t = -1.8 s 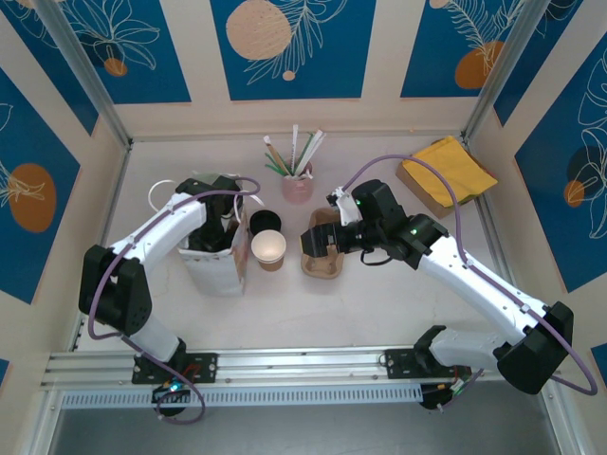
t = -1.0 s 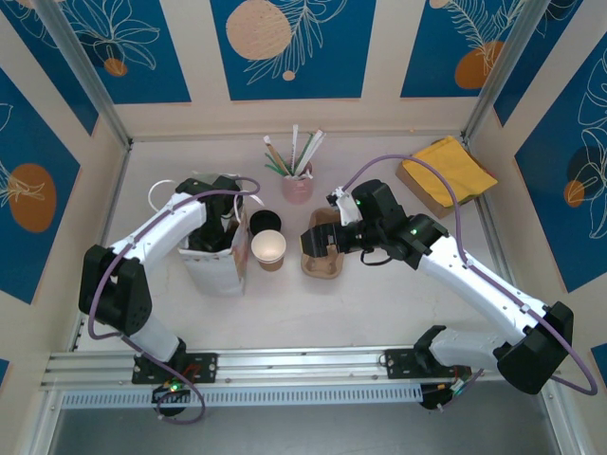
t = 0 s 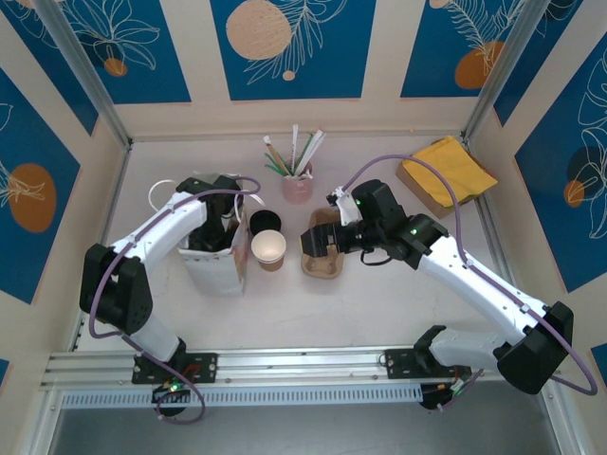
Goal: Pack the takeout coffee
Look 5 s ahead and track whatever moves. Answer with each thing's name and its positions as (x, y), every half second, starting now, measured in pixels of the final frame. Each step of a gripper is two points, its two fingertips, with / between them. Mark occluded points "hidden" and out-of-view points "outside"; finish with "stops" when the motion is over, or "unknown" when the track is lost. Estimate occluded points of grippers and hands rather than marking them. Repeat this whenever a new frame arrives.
robot's left gripper: (205, 262)/(229, 263) (205, 262)/(230, 263) (203, 262)/(230, 263) (202, 262)/(230, 263) (201, 261)/(230, 263) (200, 260)/(229, 261) (199, 258)/(229, 259) (198, 258)/(228, 260) (198, 257)/(228, 258) (197, 254)/(228, 255) (193, 234)/(226, 233)

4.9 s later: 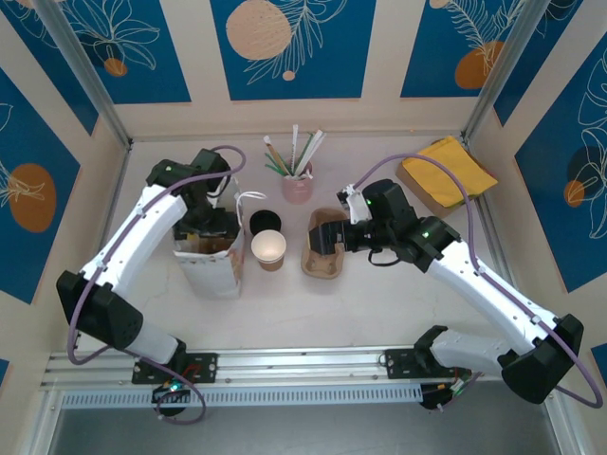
robot's left gripper: (195, 237)/(227, 237) (186, 212)/(225, 209) (166, 184)/(209, 178) (96, 188)/(136, 164) (100, 251)/(129, 223) (115, 258)/(142, 230) (138, 278)/(163, 250) (164, 287)/(189, 261) (172, 290)/(196, 264) (138, 260)/(168, 234) (116, 230)/(149, 203)
robot's right gripper: (311, 239)/(339, 233) (317, 234)/(345, 230) (321, 228)/(351, 225) (333, 218)/(364, 218) (342, 212)/(374, 215) (332, 201)/(359, 201) (305, 183)/(326, 180) (295, 178)/(312, 174) (292, 182)/(308, 178) (287, 179)/(300, 176) (282, 179)/(293, 175)

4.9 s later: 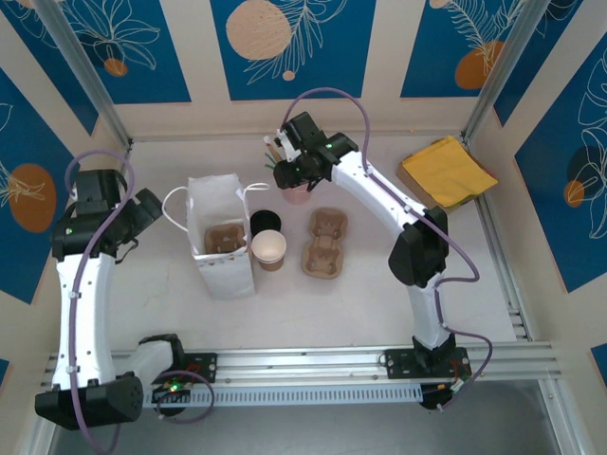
white wrapped straw: hidden hidden hidden hidden hidden (295, 139) (248, 159) (228, 208) (227, 220) (226, 233) (226, 242)
robot's left gripper: (118, 234)/(151, 208) (116, 228)/(149, 201) (116, 223)/(148, 195) (118, 223)/(151, 196) (125, 221)/(157, 194) (121, 208)/(152, 181) (125, 207)/(156, 181) (125, 208)/(156, 182) (127, 210)/(158, 185) (156, 194)/(188, 175) (199, 178)/(235, 170)
robot's right gripper: (283, 180)/(294, 175) (284, 177)/(293, 173) (289, 175)/(289, 175) (292, 160)/(292, 160) (300, 147)/(300, 147) (311, 130)/(311, 130) (268, 145)/(268, 145) (240, 198)/(240, 198) (223, 209)/(234, 200) (270, 162)/(303, 149) (368, 146)/(404, 153)

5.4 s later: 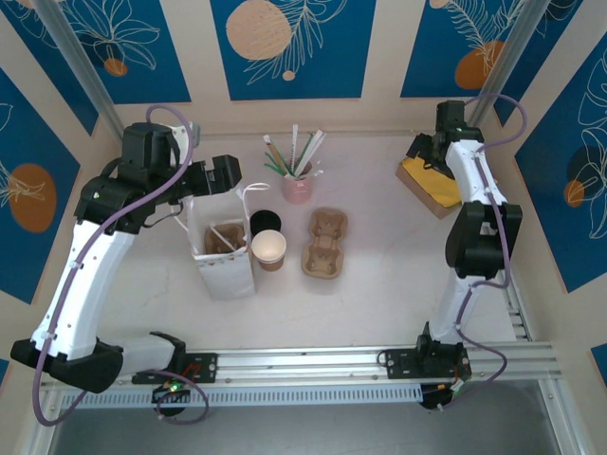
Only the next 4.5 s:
yellow napkin: (449, 173) (449, 173) (449, 173) (448, 173) (446, 165) (420, 141) (351, 126) (273, 133) (218, 164) (207, 185)
robot's left gripper: (200, 174)/(236, 169) (197, 173)/(234, 168) (197, 173)/(234, 168) (196, 174)/(234, 168) (191, 176)/(229, 171) (168, 179)/(209, 171) (142, 195)/(184, 181) (137, 206)/(180, 192) (130, 215)/(174, 202) (127, 219)/(172, 208)
robot's right gripper: (418, 155)/(446, 169) (430, 163)/(454, 175) (430, 175)/(450, 184) (436, 178)/(443, 181) (446, 165)/(446, 165) (425, 140)/(426, 140) (350, 131)/(350, 131) (271, 131)/(271, 131) (218, 170)/(218, 170) (211, 191)/(211, 191)

